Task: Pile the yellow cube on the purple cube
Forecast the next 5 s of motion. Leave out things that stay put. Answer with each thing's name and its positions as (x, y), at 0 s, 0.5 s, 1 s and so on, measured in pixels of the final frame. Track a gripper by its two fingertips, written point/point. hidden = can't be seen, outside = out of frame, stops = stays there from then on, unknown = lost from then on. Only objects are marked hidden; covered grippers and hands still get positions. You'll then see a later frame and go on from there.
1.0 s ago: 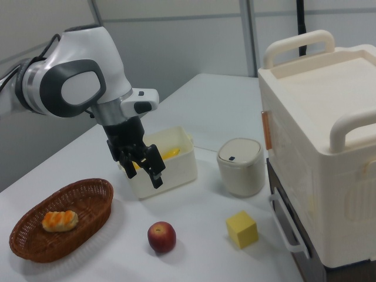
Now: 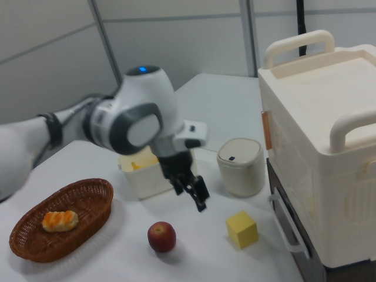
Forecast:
yellow cube: (242, 229) (242, 229) (243, 229) (244, 228) (246, 228) (250, 242) (256, 265) hidden hidden hidden hidden
gripper: (203, 209)/(182, 194) (228, 230)/(212, 211) (236, 234)/(220, 215) (246, 237)/(227, 220) (253, 231)/(235, 216) (262, 227)/(248, 218) (270, 262)/(250, 256) outside outside outside outside

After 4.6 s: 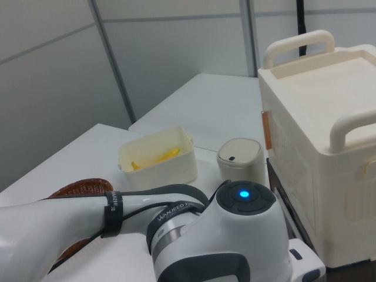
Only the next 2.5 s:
gripper: outside outside outside outside (271, 266)/(228, 255) (197, 197)/(170, 186)

